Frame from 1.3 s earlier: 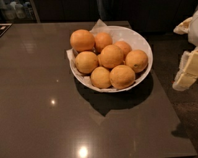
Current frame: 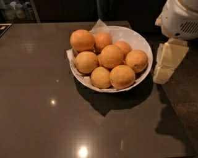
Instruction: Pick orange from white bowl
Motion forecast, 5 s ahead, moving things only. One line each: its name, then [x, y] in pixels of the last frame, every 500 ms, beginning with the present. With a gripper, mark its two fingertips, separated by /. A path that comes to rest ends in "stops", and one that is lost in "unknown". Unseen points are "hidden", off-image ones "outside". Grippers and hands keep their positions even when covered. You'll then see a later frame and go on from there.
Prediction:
white robot gripper with beige fingers: [159, 81]/[156, 24] [155, 77]/[151, 19] [151, 74]/[148, 17] [144, 71]/[144, 18] [133, 67]/[135, 22] [125, 65]/[128, 28] [122, 64]/[124, 31] [119, 64]/[121, 32] [118, 64]/[120, 33] [116, 64]/[118, 34] [114, 65]/[116, 36]

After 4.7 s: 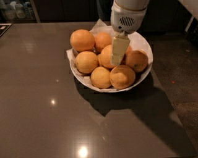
orange: [112, 56] [112, 56] [112, 56] [112, 57] [112, 57] [112, 56] [112, 55] [110, 53] [111, 52] stops
white robot gripper with beige fingers: [115, 64]/[117, 35] [113, 65]/[116, 37] [113, 65]/[115, 38] [112, 65]/[114, 40] [112, 67]/[114, 43] [112, 65]/[113, 48] [112, 64]/[113, 47] [110, 62]/[112, 45] [111, 62]/[113, 43] [111, 64]/[113, 42] [112, 65]/[114, 42]

